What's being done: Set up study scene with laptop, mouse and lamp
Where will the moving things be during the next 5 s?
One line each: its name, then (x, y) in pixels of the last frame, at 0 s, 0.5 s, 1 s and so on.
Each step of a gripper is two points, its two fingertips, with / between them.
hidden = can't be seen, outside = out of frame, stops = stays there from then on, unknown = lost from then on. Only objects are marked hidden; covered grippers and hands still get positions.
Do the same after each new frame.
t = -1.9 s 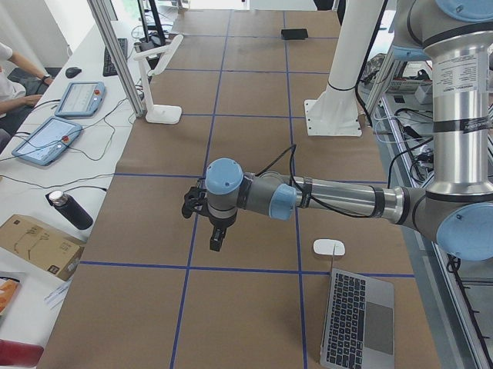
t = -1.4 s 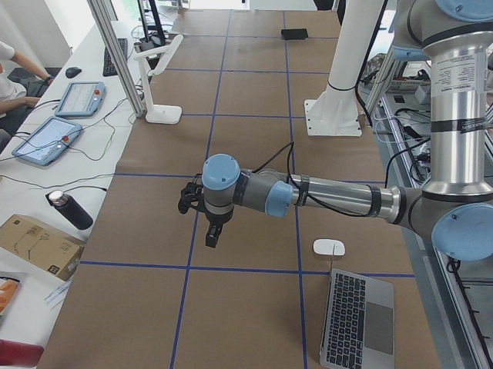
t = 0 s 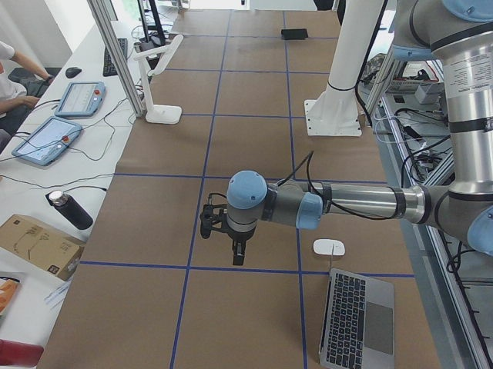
grey laptop: (357, 317) (357, 317) (357, 317) (357, 317) (357, 317) (331, 311) (302, 304) (272, 285) (233, 202) (221, 148) (234, 118)
robot's left gripper: (237, 260)/(239, 233) (289, 280)/(277, 250) (331, 306)/(307, 281) (336, 306)/(309, 285) (340, 302)/(316, 284) (335, 296)/(327, 291) (310, 278)/(308, 277) (256, 237)/(255, 236) (209, 164)/(207, 163) (216, 98)/(214, 97) (228, 72)/(227, 72)
robot's right gripper: (243, 6)/(240, 0) (244, 8)/(240, 2) (244, 9)/(240, 4) (244, 10)/(239, 4) (245, 12)/(240, 6) (245, 13)/(240, 7) (245, 13)/(241, 8) (245, 14)/(241, 9) (245, 16)/(241, 11) (242, 18)/(238, 13) (241, 19)/(238, 14)

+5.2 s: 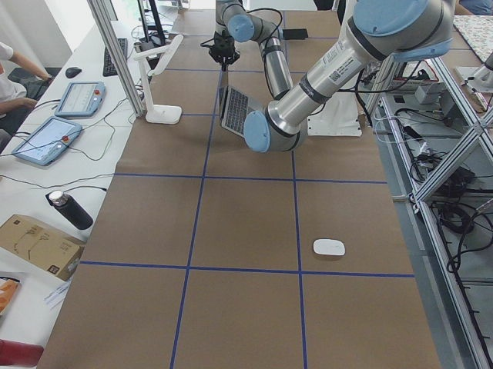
grey laptop: (239, 107) (230, 108) (222, 109) (213, 110) (212, 109) stops
robot's left gripper: (225, 71)/(224, 71) (214, 73)/(213, 73) (204, 77)/(203, 77) (199, 80)/(198, 79) (196, 81)/(195, 81) (198, 82)/(191, 80) (205, 84)/(191, 80) (224, 101)/(210, 93) (235, 131)/(225, 116) (238, 155)/(234, 137) (238, 158)/(236, 138)
robot's right gripper: (241, 19)/(238, 14) (241, 19)/(238, 14) (240, 20)/(237, 16) (240, 21)/(237, 16) (240, 21)/(237, 16) (240, 21)/(237, 16) (240, 21)/(237, 16) (238, 21)/(235, 16) (238, 22)/(234, 17) (238, 24)/(235, 19) (253, 27)/(247, 24)

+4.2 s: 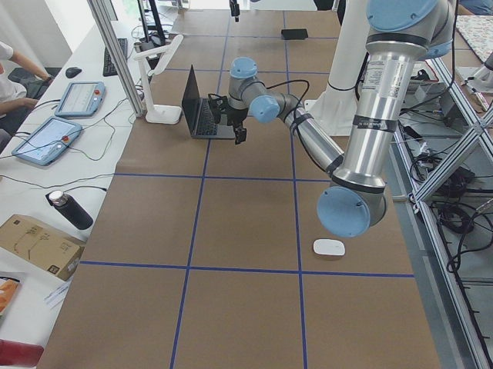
robot's left gripper: (237, 144)/(230, 127) (238, 158)/(235, 139) (238, 157)/(235, 138) (237, 155)/(235, 135) (237, 154)/(234, 134) (234, 151)/(232, 132) (233, 147)/(230, 128) (234, 142)/(231, 123) (234, 139)/(233, 119) (235, 137)/(233, 117) (236, 134)/(234, 114)
robot's right gripper: (237, 23)/(234, 18) (243, 25)/(239, 21) (259, 29)/(253, 27) (261, 30)/(254, 27) (265, 27)/(255, 27) (272, 21)/(263, 24) (281, 24)/(273, 28) (285, 28)/(277, 32) (288, 30)/(281, 34) (289, 30)/(282, 34) (292, 30)/(286, 35)

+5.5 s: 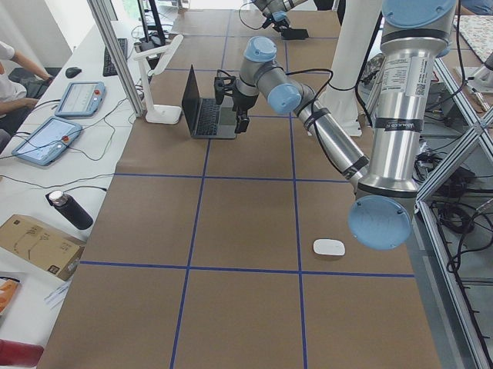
black mouse pad: (294, 34) (295, 35) (295, 36) (291, 37) (276, 39) (261, 42) (250, 48) (244, 58) (238, 67) (234, 75) (233, 82)
robot's left gripper: (237, 133)/(235, 112) (237, 133)/(235, 113) (237, 133)/(235, 113) (237, 134)/(235, 114) (236, 139)/(233, 119) stops
robot's right gripper: (292, 32)/(287, 36) (290, 35)/(290, 35) (289, 36)/(289, 37) (285, 36)/(284, 36) (266, 36)/(266, 36) (251, 39)/(251, 39) (245, 44)/(245, 44) (239, 55)/(239, 55) (234, 65)/(234, 65) (230, 70)/(230, 70) (225, 72)/(226, 74)

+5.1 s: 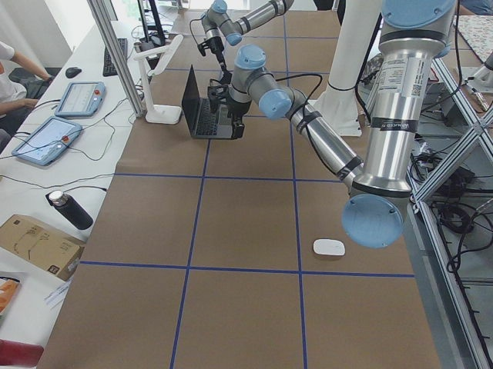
robot's left gripper: (233, 138)/(230, 119) (233, 139)/(230, 120) (233, 138)/(229, 118) (234, 141)/(230, 121) (237, 154)/(236, 135) (243, 174)/(245, 155) (259, 202)/(263, 182) (274, 235)/(276, 212) (287, 238)/(289, 215) (294, 244)/(295, 222) (309, 250)/(308, 228)
robot's right gripper: (225, 72)/(226, 74) (218, 69)/(221, 75) (211, 60)/(214, 66) (216, 48)/(219, 53) (227, 36)/(231, 39) (234, 23)/(235, 23) (233, 18)/(232, 16) (230, 14)/(227, 10) stops

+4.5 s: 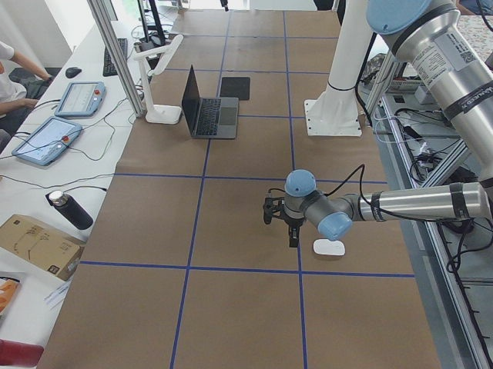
white mouse: (329, 247) (329, 247) (329, 247) (329, 247) (329, 247) (329, 247) (329, 245) (328, 244) (328, 242) (319, 226) (309, 207)
robot's left gripper: (295, 244)/(295, 222) (309, 250)/(308, 228) (317, 250)/(315, 228) (321, 255)/(318, 234) (325, 253)/(322, 233) (327, 255)/(325, 235) (328, 257)/(326, 237) (328, 256)/(327, 240) (327, 251)/(326, 237) (323, 237)/(323, 223) (312, 217)/(312, 204)

